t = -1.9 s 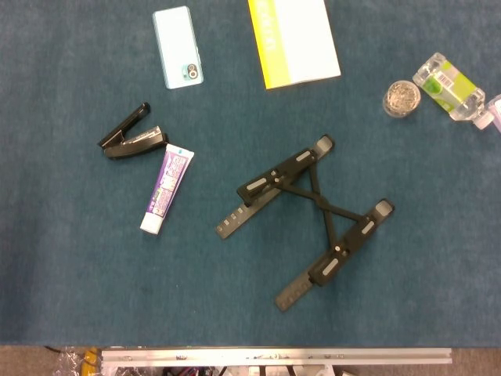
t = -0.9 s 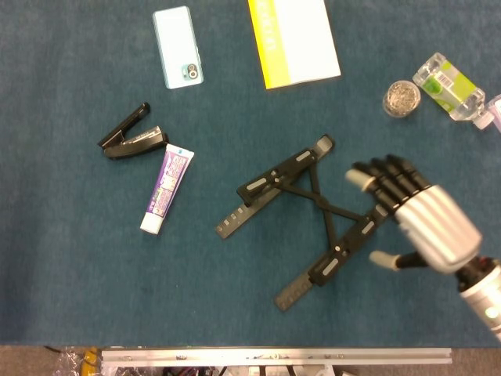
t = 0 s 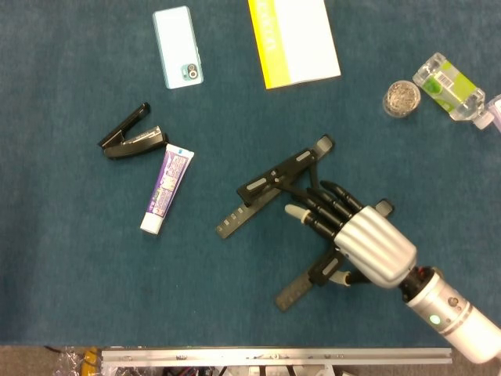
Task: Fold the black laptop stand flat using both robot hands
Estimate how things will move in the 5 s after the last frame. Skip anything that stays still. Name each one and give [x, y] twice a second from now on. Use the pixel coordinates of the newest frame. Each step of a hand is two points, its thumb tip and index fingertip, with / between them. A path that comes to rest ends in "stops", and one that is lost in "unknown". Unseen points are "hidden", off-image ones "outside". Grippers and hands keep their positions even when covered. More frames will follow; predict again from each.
black folding laptop stand: [308, 216] [312, 206] [323, 195] [323, 194] [323, 194] [323, 194] [323, 194] [323, 194] [326, 193] stops
right robot hand: [331, 276]/[287, 208] [346, 230]/[320, 171] [399, 202]/[393, 138] [418, 203]/[416, 136] [396, 228]/[385, 163] [367, 262]/[339, 201] [341, 287]/[303, 229] [341, 287]/[308, 229] [355, 269]/[330, 211] [345, 273]/[319, 213] [304, 250]/[279, 187]

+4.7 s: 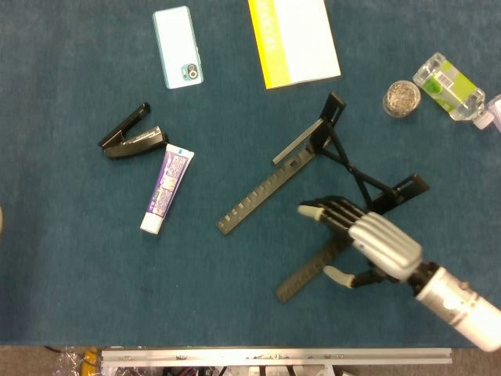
black folding laptop stand: [327, 193] [327, 193] [327, 193] [329, 189] [328, 190] [327, 190] [327, 190] [327, 190] [314, 202] [304, 212] [304, 212]
left robot hand: outside outside outside outside outside outside [4, 209]/[1, 158] [4, 211]/[1, 161] [3, 211]/[0, 162] [5, 213]/[5, 160] [31, 217]/[34, 159]
right robot hand: [326, 269]/[301, 209] [290, 237]/[265, 172] [272, 204]/[252, 141] [284, 196]/[268, 134] [282, 209]/[263, 147] [315, 239]/[288, 173] [378, 235]/[363, 151] [387, 253]/[373, 160] [362, 297]/[332, 207] [351, 295]/[315, 208] [353, 280]/[312, 203]

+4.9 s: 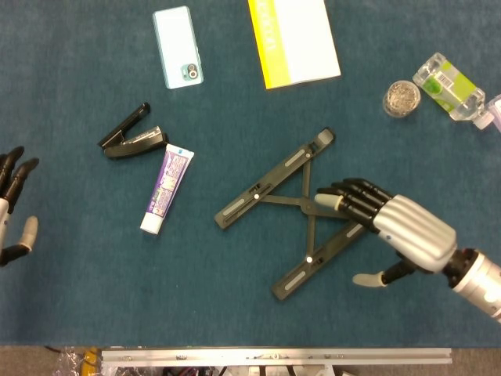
black folding laptop stand: [304, 212] [304, 212] [304, 212] [298, 205] [295, 183] [296, 172] stops
left robot hand: [33, 219]/[36, 161] [23, 211]/[24, 151] [7, 213]/[7, 157] outside outside [19, 216]/[22, 157] [39, 221]/[47, 161] [45, 222]/[54, 163] [46, 222]/[53, 163] [40, 222]/[46, 163] [37, 222]/[43, 163]
right robot hand: [355, 279]/[317, 198] [341, 284]/[292, 222] [313, 286]/[261, 232] [285, 278]/[233, 225] [266, 250]/[217, 195] [259, 229]/[219, 162] [316, 204]/[280, 133] [361, 192]/[324, 124] [389, 184]/[351, 120] [377, 184]/[338, 122] [374, 187]/[336, 129]

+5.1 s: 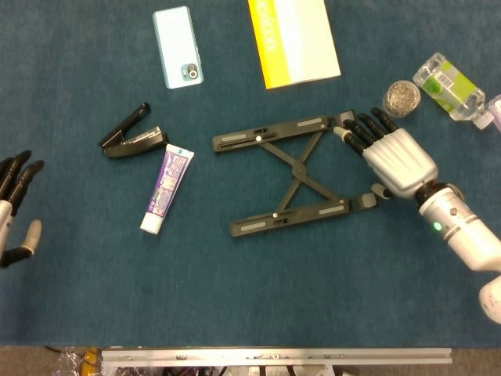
black folding laptop stand: [295, 173] [295, 175] [294, 176] [294, 176] [294, 179] [294, 197] [294, 201] stops
left robot hand: [37, 222]/[42, 163] [42, 224]/[49, 165] [47, 225]/[56, 166] [41, 226]/[51, 167] [37, 228]/[46, 169] [45, 234]/[58, 176] [84, 261]/[108, 202] [149, 274]/[182, 217] [203, 276]/[237, 220] [219, 260]/[250, 204] [232, 258]/[259, 202]
right robot hand: [373, 187]/[336, 130] [369, 203]/[333, 141] [349, 193]/[320, 130] [316, 146]/[298, 97] [315, 148]/[298, 104] [328, 176]/[310, 130] [332, 167]/[323, 102] [328, 185]/[316, 113] [322, 195]/[308, 121] [315, 201]/[301, 129] [312, 207]/[296, 136]

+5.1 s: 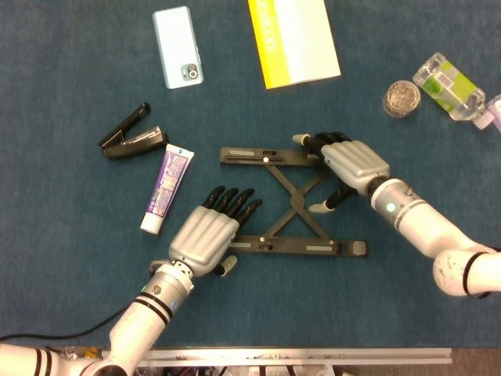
black folding laptop stand: [294, 201] [294, 201] [294, 201] [294, 201] [292, 204] [292, 207] [291, 209] [293, 214] [294, 221] stops
left robot hand: [234, 258]/[261, 202] [239, 258]/[263, 203] [244, 255]/[267, 199] [247, 254]/[270, 197] [249, 250]/[271, 192] [250, 245]/[270, 185] [251, 238]/[272, 180] [251, 231]/[271, 174] [249, 226]/[267, 168] [213, 204]/[233, 145] [151, 175]/[158, 107]
right robot hand: [312, 208]/[295, 138] [309, 211]/[291, 141] [310, 211]/[292, 141] [311, 211]/[293, 142] [308, 221]/[288, 151] [305, 231]/[282, 162] [303, 244]/[277, 175] [303, 255]/[274, 186] [301, 256]/[271, 186] [333, 213]/[313, 136] [402, 179]/[397, 93]

